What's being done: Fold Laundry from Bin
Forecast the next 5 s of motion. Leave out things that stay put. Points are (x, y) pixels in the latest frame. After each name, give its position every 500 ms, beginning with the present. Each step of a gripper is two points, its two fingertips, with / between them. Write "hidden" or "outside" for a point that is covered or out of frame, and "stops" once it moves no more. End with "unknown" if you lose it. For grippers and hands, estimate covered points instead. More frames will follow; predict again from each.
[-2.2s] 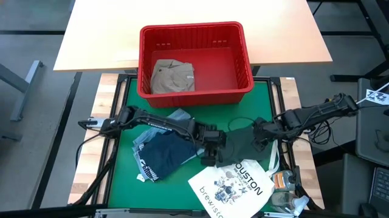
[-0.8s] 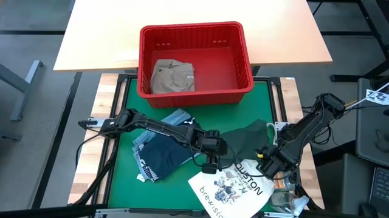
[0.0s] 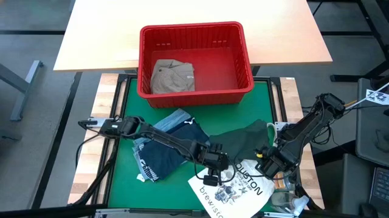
robot's left gripper: (223, 165)/(222, 171) (216, 163)/(215, 168) (213, 167)/(212, 172) (217, 160)/(217, 166) (218, 159)/(217, 164) (218, 155)/(218, 160) (220, 147)/(220, 152) (219, 151)/(219, 156) (217, 149)/(217, 154) (208, 150)/(209, 155) (187, 151)/(187, 156)
robot's right gripper: (264, 157)/(265, 157) (267, 154)/(267, 154) (270, 152)/(270, 152) (270, 152)/(270, 152) (273, 154)/(275, 152) (278, 154)/(281, 150) (256, 134)/(260, 130) (258, 128)/(261, 124) (260, 127)/(263, 123) (262, 127)/(265, 123) (264, 136)/(267, 131)

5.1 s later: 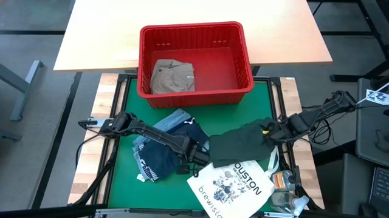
dark green garment: (239, 144) (239, 144) (239, 144) (239, 144) (239, 144) (237, 147) (234, 152) stops
white printed tote bag: (233, 183) (233, 183) (233, 183) (233, 183) (233, 183) (231, 186) (227, 190) stops
robot's left gripper: (183, 150)/(183, 156) (178, 146)/(177, 151) (181, 148)/(183, 152) (194, 152)/(196, 157) (194, 153)/(195, 158) (193, 157)/(194, 162) (200, 163)/(202, 167) (203, 159)/(206, 162) (206, 162)/(209, 164) (206, 165)/(209, 168) (207, 155)/(210, 158)
robot's right gripper: (265, 137)/(268, 133) (268, 143)/(271, 139) (267, 143)/(274, 136) (262, 145)/(270, 139) (256, 142)/(266, 139) (256, 143)/(265, 139) (247, 155)/(256, 152) stops

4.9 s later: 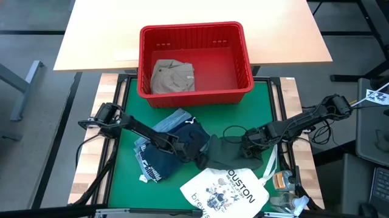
dark green garment: (234, 152) (234, 152) (234, 152) (233, 152) (232, 151) (232, 150) (234, 147) (235, 146) (235, 146) (232, 144) (225, 141)
white printed tote bag: (227, 190) (227, 190) (227, 190) (226, 190) (226, 190) (226, 189) (229, 184) (231, 181) stops
robot's left gripper: (207, 157)/(209, 159) (208, 151)/(210, 155) (206, 153)/(210, 157) (208, 152)/(210, 154) (209, 153)/(209, 153) (211, 151)/(211, 151) (211, 150)/(211, 150) (210, 154)/(210, 154) (210, 154)/(210, 154) (210, 152)/(210, 152) (207, 148)/(207, 148)
robot's right gripper: (248, 154)/(256, 151) (248, 154)/(256, 150) (248, 154)/(256, 150) (247, 153)/(255, 150) (250, 151)/(251, 150) (246, 148)/(248, 147) (255, 144)/(257, 143) (252, 144)/(254, 143) (251, 144)/(255, 142) (252, 142)/(253, 142) (243, 137)/(244, 136)

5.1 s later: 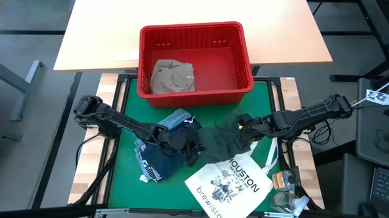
dark green garment: (224, 140) (201, 142) (184, 144) (179, 145) (178, 145) (178, 144) (178, 144) (178, 144) (177, 143) stops
robot's left gripper: (205, 149)/(205, 149) (187, 152)/(187, 152) (164, 165)/(164, 165) (153, 167)/(153, 167) (145, 166)/(147, 170) (137, 170)/(139, 174) (139, 170)/(141, 174) (155, 168)/(157, 172) (161, 149)/(163, 153) (151, 146)/(153, 150) (155, 152)/(157, 156)
robot's right gripper: (238, 135)/(239, 135) (214, 136)/(215, 135) (199, 134)/(199, 133) (196, 133)/(197, 132) (195, 133)/(198, 129) (197, 133)/(200, 127) (202, 120)/(206, 115) (198, 123)/(200, 118) (191, 126)/(194, 120) (192, 125)/(196, 119) (185, 130)/(187, 123)

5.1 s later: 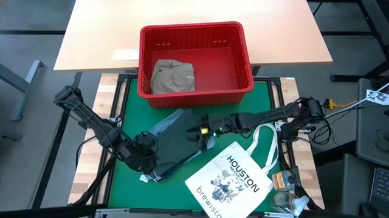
robot's left gripper: (157, 154)/(159, 158) (160, 164)/(161, 168) (163, 170)/(165, 174) (160, 174)/(161, 179) (161, 176)/(162, 180) (161, 184)/(162, 188) (150, 182)/(151, 183) (141, 154)/(141, 155) (151, 149)/(152, 150) (153, 153)/(153, 154) (149, 146)/(149, 147)
robot's right gripper: (186, 137)/(187, 130) (190, 154)/(191, 145) (182, 147)/(184, 139) (164, 153)/(165, 145) (157, 148)/(159, 140) (159, 144)/(161, 137) (154, 156)/(155, 148) (157, 175)/(156, 165) (160, 177)/(160, 167) (163, 175)/(163, 166) (168, 177)/(168, 168)

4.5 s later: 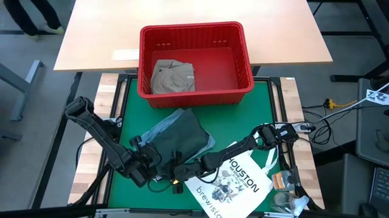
robot's left gripper: (153, 153)/(153, 154) (149, 146)/(149, 147) (150, 148)/(150, 149) (150, 148)/(150, 148) (147, 145)/(148, 146) (147, 144)/(147, 145) (146, 145)/(147, 146) (148, 146)/(148, 147) (146, 145)/(147, 146) (159, 157)/(159, 158) (164, 161)/(164, 162)
robot's right gripper: (163, 175)/(163, 166) (168, 177)/(168, 168) (155, 183)/(154, 173) (155, 170)/(156, 161) (161, 182)/(161, 174) (161, 184)/(160, 175) (156, 180)/(155, 171) (160, 178)/(160, 169) (160, 176)/(159, 166) (184, 151)/(184, 143) (196, 140)/(196, 132)

